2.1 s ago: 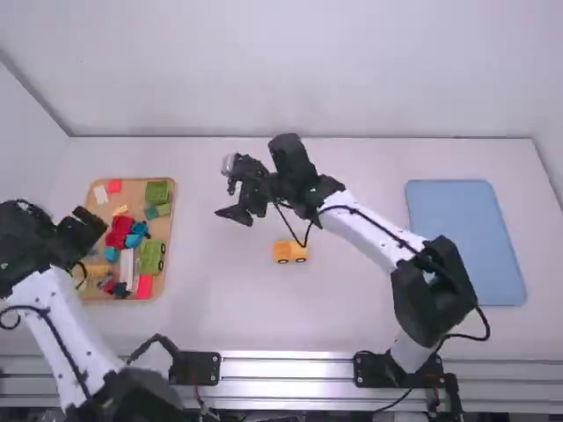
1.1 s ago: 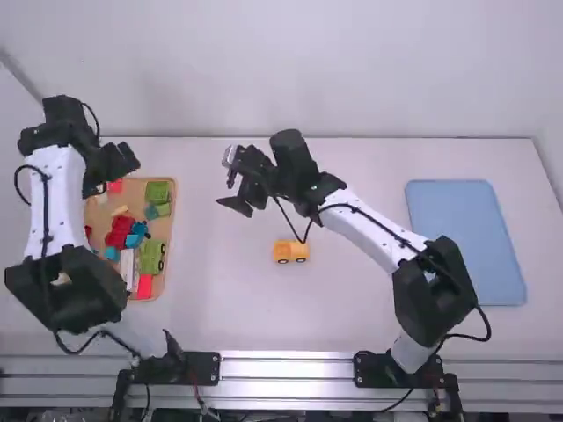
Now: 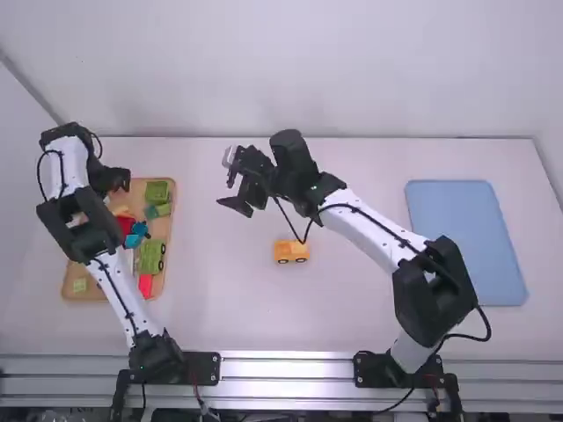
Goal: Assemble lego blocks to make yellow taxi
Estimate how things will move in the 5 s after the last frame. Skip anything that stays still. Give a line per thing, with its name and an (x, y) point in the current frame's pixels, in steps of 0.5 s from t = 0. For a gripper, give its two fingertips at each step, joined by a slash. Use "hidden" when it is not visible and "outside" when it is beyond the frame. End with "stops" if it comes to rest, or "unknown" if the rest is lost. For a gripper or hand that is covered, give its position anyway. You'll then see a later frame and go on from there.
small yellow lego block: (120, 210) (120, 210) (120, 210) (120, 210) hidden hidden hidden hidden (167, 172) (216, 195) (231, 184)
robot's left gripper: (109, 218)/(126, 191) (119, 213)/(117, 189) (127, 213)/(124, 194) (127, 216)/(124, 200) (127, 213)/(125, 206) (124, 219)/(124, 214) (113, 199)/(115, 193) (104, 171)/(108, 165) (187, 179)/(194, 180) (216, 198)/(223, 202) (233, 186)/(240, 190)
robot's right gripper: (218, 201)/(230, 163) (219, 202)/(230, 165) (220, 200)/(233, 164) (221, 201)/(234, 164) (221, 201)/(234, 164) (223, 203)/(235, 166) (223, 202)/(235, 166) (225, 193)/(240, 159) (242, 181)/(253, 151) (236, 191)/(243, 161) (229, 190)/(242, 164)

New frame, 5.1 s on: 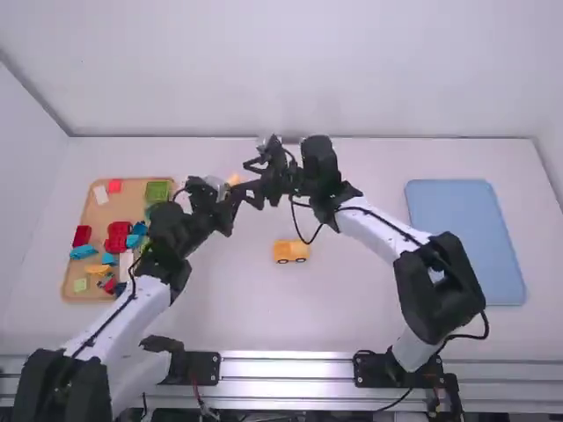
small yellow lego block: (234, 182) (240, 181) (247, 178) hidden hidden (257, 258) (257, 258) (257, 258) (257, 258) (257, 258) hidden
robot's left gripper: (238, 186)/(244, 190) (243, 186)/(249, 189) (229, 178)/(260, 195) (223, 188)/(255, 200) (154, 193)/(200, 196) (126, 226)/(173, 220) (129, 228)/(175, 222) (159, 223)/(203, 228) (228, 225)/(254, 253) (249, 238)/(272, 259) (244, 250)/(263, 262)
robot's right gripper: (230, 189)/(242, 166) (231, 186)/(237, 176) (236, 177)/(241, 171) (278, 188)/(286, 183) (249, 221)/(254, 213) (247, 259)/(247, 250) (245, 264)/(246, 232) (247, 204)/(261, 170) (297, 212)/(325, 183) (311, 220)/(336, 194) (309, 222)/(334, 195)

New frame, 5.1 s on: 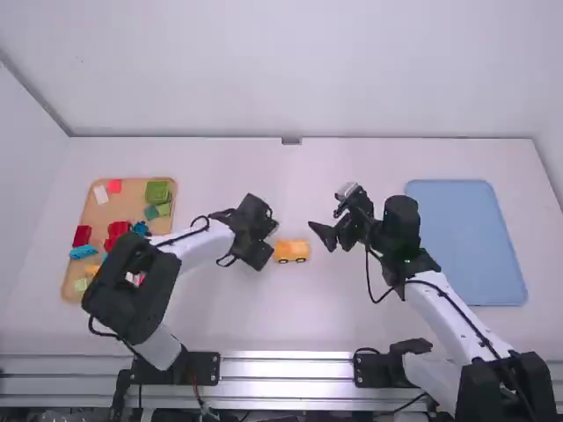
small yellow lego block: hidden hidden hidden hidden hidden hidden hidden (253, 256) (253, 256) (256, 252) (274, 246)
robot's left gripper: (249, 247)/(266, 259) (250, 251)/(264, 261) (253, 255)/(263, 263) (252, 257)/(258, 265) (252, 252)/(250, 262) (256, 236)/(251, 269) (254, 235)/(255, 269) (254, 247)/(255, 273) (256, 249)/(257, 266) (254, 244)/(255, 253) (278, 244)/(279, 254)
robot's right gripper: (309, 222)/(334, 195) (309, 222)/(334, 195) (310, 221)/(335, 194) (310, 221)/(336, 194) (310, 221)/(335, 195) (309, 223)/(333, 196) (309, 226)/(333, 198) (310, 230)/(332, 201) (308, 241)/(326, 208) (308, 248)/(324, 214) (295, 266)/(300, 233)

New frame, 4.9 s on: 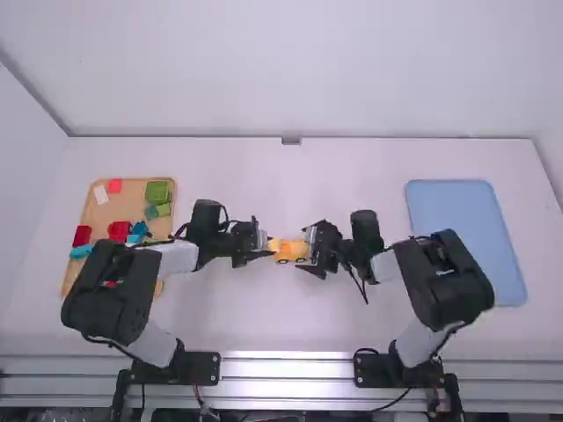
small yellow lego block: (272, 245) (282, 248) (281, 252) (287, 251) (286, 252) stops
robot's left gripper: (273, 241)/(274, 251) (281, 244)/(282, 254) (280, 249)/(281, 259) (288, 246)/(288, 255) (289, 243)/(289, 262) (289, 246)/(290, 259) (288, 248)/(288, 260) (288, 242)/(289, 261) (288, 234)/(289, 255) (272, 242)/(273, 248) (280, 247)/(280, 253)
robot's right gripper: (296, 264)/(302, 230) (288, 262)/(290, 230) (289, 262)/(288, 244) stops

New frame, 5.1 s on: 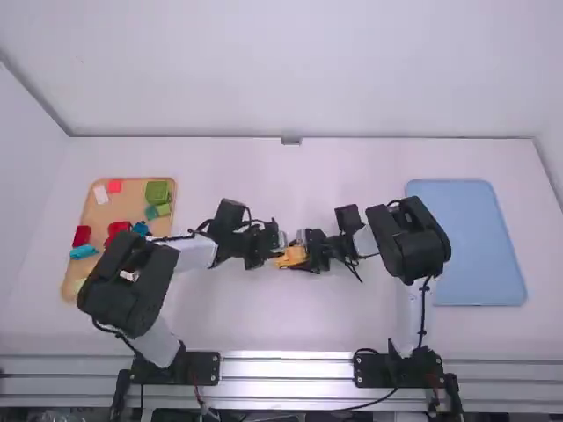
robot's left gripper: (283, 248)/(283, 254) (288, 235)/(290, 251) (280, 242)/(282, 262) (279, 245)/(281, 260) (283, 247)/(284, 257) (286, 248)/(287, 258) (285, 248)/(285, 258) (291, 249)/(291, 259) stops

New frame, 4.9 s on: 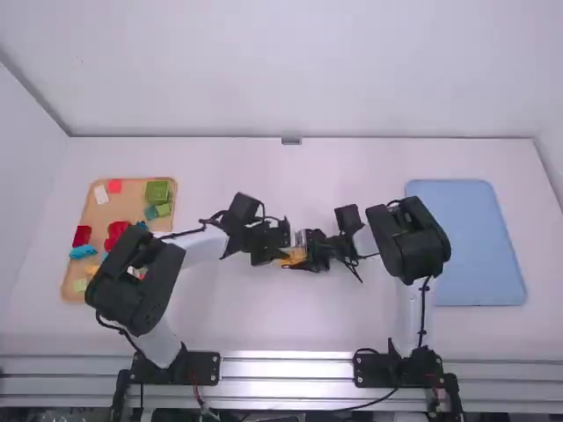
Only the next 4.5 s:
robot's left gripper: (288, 245)/(289, 255) (290, 248)/(290, 258) (293, 243)/(293, 263) (287, 244)/(288, 251) (289, 246)/(289, 246) (289, 245)/(289, 245) (289, 254)/(289, 254) (293, 252)/(293, 252) (286, 225)/(290, 251) (250, 192)/(267, 224)
robot's right gripper: (289, 265)/(288, 246) (290, 265)/(289, 247) (290, 265)/(289, 247) (290, 265)/(289, 247) (290, 265)/(288, 247) (290, 265)/(288, 247) (290, 265)/(288, 247) (291, 264)/(290, 246) (290, 265)/(289, 246) (294, 264)/(296, 234)

